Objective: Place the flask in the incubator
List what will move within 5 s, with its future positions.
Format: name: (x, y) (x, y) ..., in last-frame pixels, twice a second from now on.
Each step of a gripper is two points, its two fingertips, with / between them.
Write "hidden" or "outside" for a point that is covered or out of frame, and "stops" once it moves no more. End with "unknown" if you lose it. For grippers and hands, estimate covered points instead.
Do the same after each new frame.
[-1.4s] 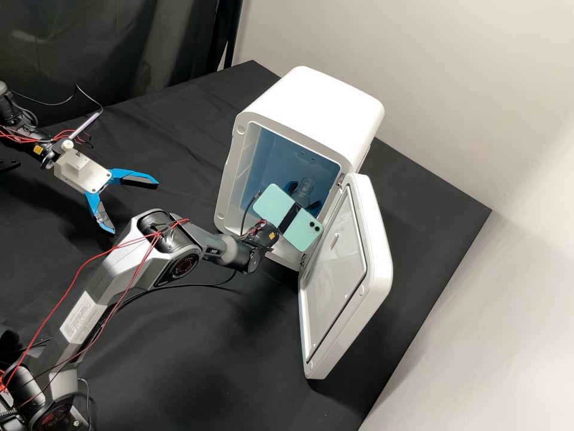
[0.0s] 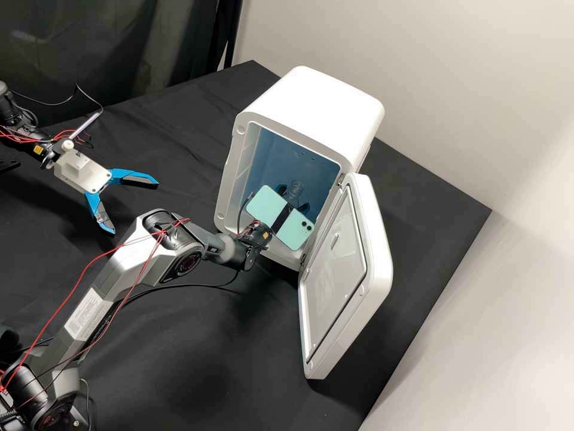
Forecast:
robot's left gripper: (110, 226)/(149, 181) (110, 226)/(149, 181) (110, 226)/(149, 181) (114, 222)/(151, 177) (117, 216)/(152, 170) stops
robot's right gripper: (300, 216) (299, 215) (299, 214) (297, 213) (297, 213) (296, 214) (295, 216) (295, 217) (295, 217) (295, 217) (295, 228)

